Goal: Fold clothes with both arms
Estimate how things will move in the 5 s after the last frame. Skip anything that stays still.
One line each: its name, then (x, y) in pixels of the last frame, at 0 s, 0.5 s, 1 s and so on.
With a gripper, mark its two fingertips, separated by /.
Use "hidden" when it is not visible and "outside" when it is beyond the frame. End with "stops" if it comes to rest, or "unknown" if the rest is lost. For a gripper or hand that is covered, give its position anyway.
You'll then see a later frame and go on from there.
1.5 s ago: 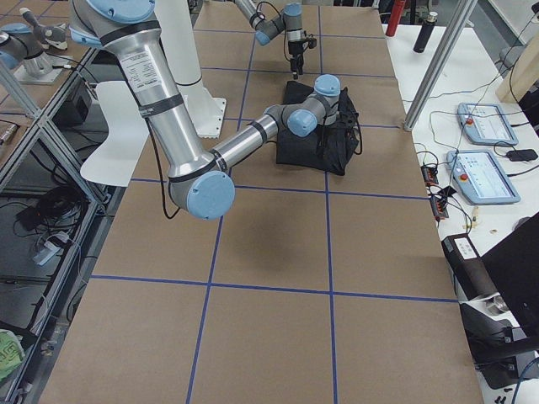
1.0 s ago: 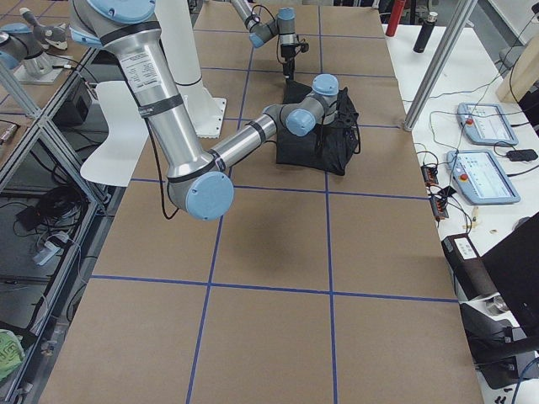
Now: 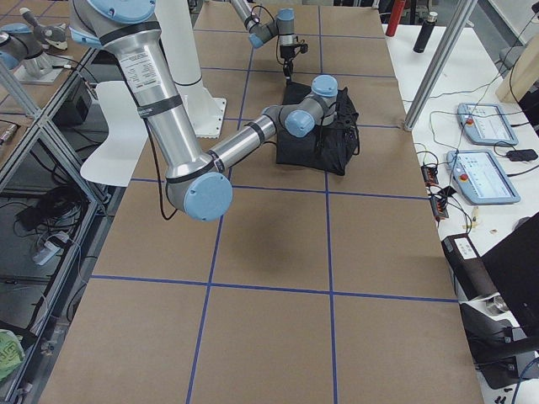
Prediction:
black garment: (316, 128) (317, 116) (319, 105) (321, 97) (325, 92) stops
robot's left gripper: (289, 85)/(288, 85) (290, 81)/(290, 81) (309, 68)/(309, 68) (338, 61)/(338, 62) (348, 59)/(347, 60) (344, 48)/(336, 53) (337, 44)/(330, 49) stops
robot's right gripper: (322, 141)/(318, 158) (319, 139)/(315, 156) (311, 131)/(308, 149) (305, 125)/(301, 142) (304, 122)/(300, 139) (309, 115)/(305, 131) (314, 108)/(309, 124) (309, 109)/(304, 123) (306, 112)/(302, 123) stops

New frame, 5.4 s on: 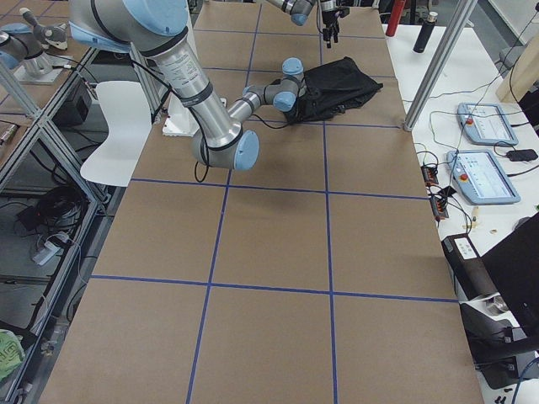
black garment: (325, 91) (325, 91) (325, 91) (317, 93) (307, 96) (299, 99) stops
robot's right gripper: (304, 114)/(301, 121) (304, 115)/(302, 121) (303, 116)/(302, 117) (294, 110)/(294, 110) (270, 110)/(270, 110) (256, 114)/(256, 114) (265, 111)/(262, 119) (271, 101)/(270, 115) (279, 93)/(280, 105) (287, 90)/(288, 99) (286, 95)/(288, 102)

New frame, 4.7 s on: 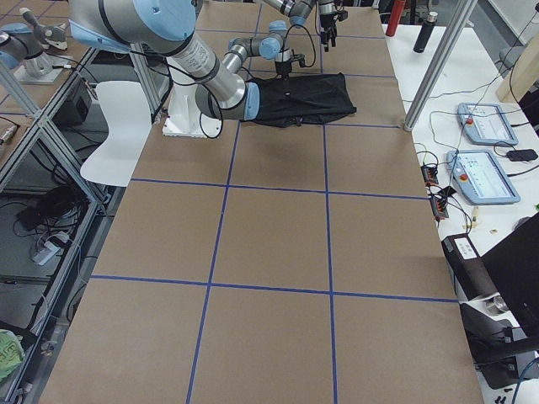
robot's right gripper: (287, 91)/(288, 99) (285, 97)/(287, 103) (284, 99)/(288, 104) (286, 101)/(290, 105) (292, 104)/(298, 107) (290, 107)/(296, 111) (297, 93)/(300, 98) (296, 92)/(299, 97) (292, 99)/(295, 102) (296, 102)/(298, 103) (299, 103)/(300, 103)

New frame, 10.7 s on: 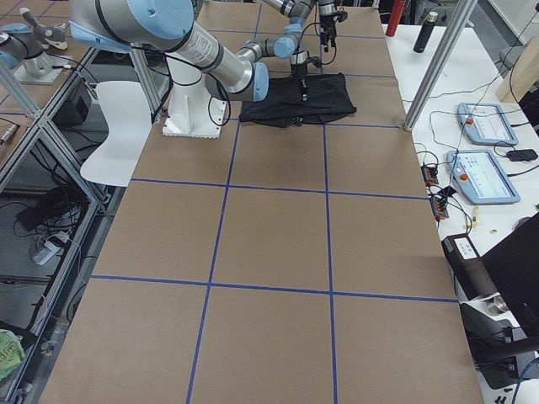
robot's left gripper: (332, 49)/(326, 53) (333, 49)/(326, 53) (333, 49)/(326, 53) (333, 48)/(326, 53) (333, 48)/(326, 53) (333, 48)/(326, 53) (324, 56)/(319, 59) (295, 67)/(293, 68) (270, 76)/(270, 76) (257, 82)/(261, 82) (251, 85)/(255, 86)
robot's right gripper: (304, 102)/(304, 102) (305, 101)/(305, 102) (304, 106)/(304, 106) (303, 118)/(303, 118) (301, 127)/(301, 127) (303, 117)/(305, 122) (298, 104)/(297, 115) (276, 104)/(271, 117) (270, 100)/(262, 115) stops

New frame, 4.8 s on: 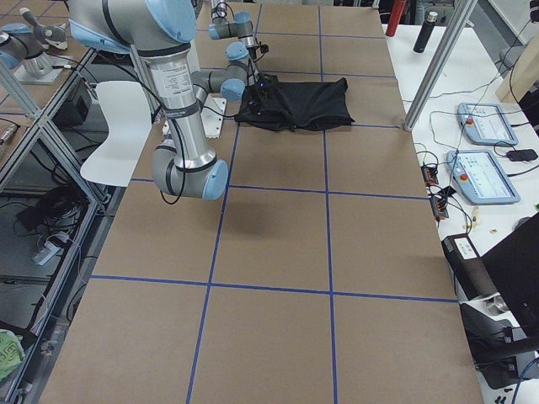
robot's right gripper: (270, 100)/(262, 116) (269, 99)/(261, 115) (268, 101)/(261, 116) (271, 102)/(262, 117) (266, 106)/(257, 120) (260, 112)/(252, 124) (257, 116)/(251, 125) (255, 117)/(250, 126) (253, 117)/(249, 125) (252, 119)/(249, 124) (251, 119)/(251, 120)

